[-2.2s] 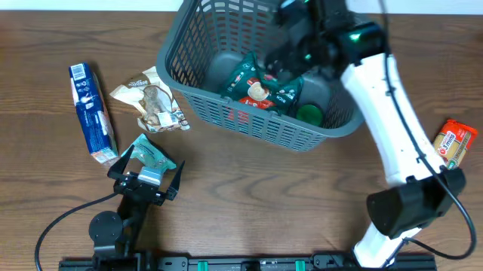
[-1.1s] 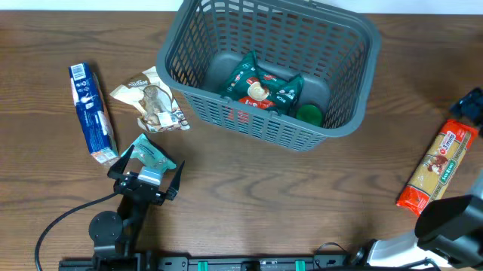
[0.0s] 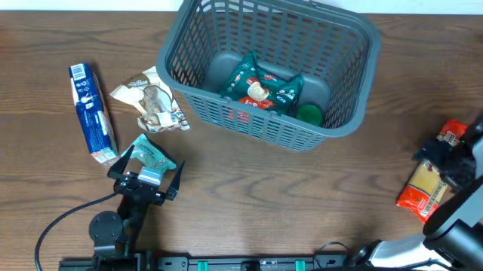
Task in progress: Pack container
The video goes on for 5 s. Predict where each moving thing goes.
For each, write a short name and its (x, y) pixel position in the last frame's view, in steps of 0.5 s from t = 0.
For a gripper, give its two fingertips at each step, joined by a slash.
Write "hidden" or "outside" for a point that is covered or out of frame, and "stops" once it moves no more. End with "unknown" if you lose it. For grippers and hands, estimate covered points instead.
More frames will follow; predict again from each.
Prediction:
orange spaghetti packet: (438, 171) (438, 171) (438, 171) (438, 171) (438, 171) (438, 171) (438, 171) (441, 170) (443, 153) (456, 95) (411, 47)
robot's right gripper: (422, 163)/(451, 190) (437, 162)/(462, 190) (429, 154)/(459, 177) (432, 156)/(463, 179) (429, 162)/(458, 184) (433, 160)/(461, 184) (426, 162)/(453, 185) (443, 169)/(443, 169) (432, 157)/(432, 158) (459, 93)/(460, 94) (398, 41)/(399, 40)

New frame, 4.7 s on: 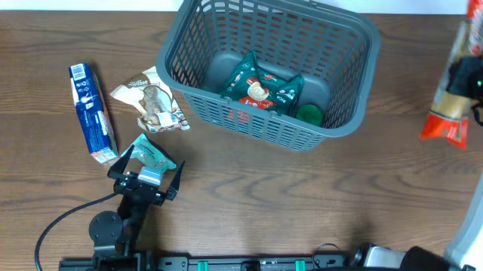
orange spaghetti packet: (461, 72) (373, 40) (313, 42) (285, 56) (280, 69) (278, 76) (277, 81) (275, 87) (272, 93) (270, 99) (270, 99)
robot's right gripper: (461, 65)/(462, 66) (355, 30)/(356, 30) (314, 37)/(314, 36) (287, 52)/(287, 52) (276, 77)/(276, 76) (275, 78)/(276, 77) (275, 91)/(276, 91) (273, 92)/(273, 91) (262, 102)/(278, 78) (274, 42)/(311, 17) (460, 46)/outside

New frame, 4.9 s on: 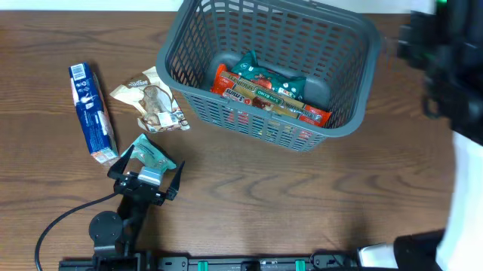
robot's left gripper: (135, 147)/(175, 160) (135, 147)/(175, 160) (135, 147)/(175, 160) (135, 147)/(175, 160) (135, 143)/(176, 158) (101, 138)/(149, 141) (115, 109)/(159, 113) (123, 95)/(167, 103) (111, 80)/(154, 73) (99, 80)/(142, 67) (128, 69)/(150, 62)
robot's right gripper: (429, 30)/outside outside stops

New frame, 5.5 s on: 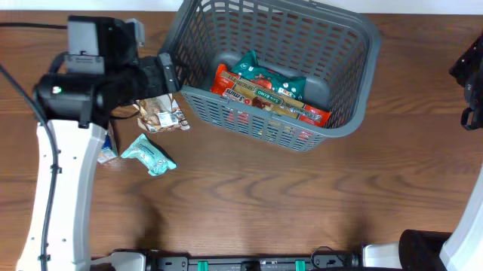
orange spaghetti packet: (270, 99) (271, 100) (272, 101) (288, 107) stops
grey plastic basket: (269, 72) (271, 72) (272, 73) (292, 78) stops
dark green coffee bag: (265, 85) (266, 86) (267, 87) (283, 93) stops
robot's left gripper: (145, 80)/(181, 72) (162, 81)/(173, 78) (166, 82)/(170, 81) (183, 89)/(189, 87) (169, 91)/(210, 83) (91, 89)/(134, 69) (85, 136)/(124, 114) (108, 162)/(142, 140) (136, 157)/(170, 140) (138, 174)/(170, 154) (136, 167)/(166, 147)

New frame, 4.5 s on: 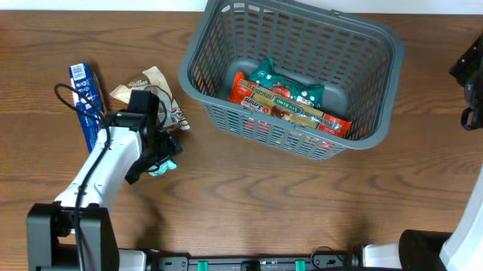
small light teal packet: (149, 155) (149, 155) (149, 155) (149, 155) (146, 157) (140, 122) (169, 62) (235, 45) (258, 62) (259, 76) (258, 76)
robot's left gripper: (138, 174)/(170, 154) (136, 167)/(166, 147) (127, 170)/(157, 149) (138, 167)/(150, 159) (144, 162)/(144, 162) (134, 124)/(134, 124) (162, 51)/(163, 51) (238, 43)/(239, 43) (248, 56)/(272, 64) (225, 41)/(263, 53) (96, 68)/(140, 49)

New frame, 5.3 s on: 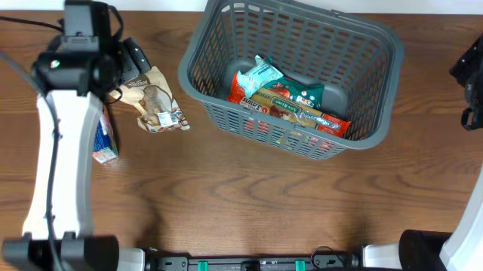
beige and brown pouch: (152, 102) (152, 102) (152, 102) (155, 105) (155, 101) (146, 78) (145, 41) (221, 40) (283, 44) (290, 65) (297, 85)
robot's left gripper: (95, 80)/(135, 61) (123, 93)/(157, 79) (136, 107)/(168, 93) (140, 121)/(170, 107) (153, 112)/(155, 112) (138, 74)/(139, 73) (124, 32)/(126, 31) (231, 26)/(233, 27) (279, 38)/(281, 39) (288, 67)/(289, 68) (258, 58)/(292, 77)

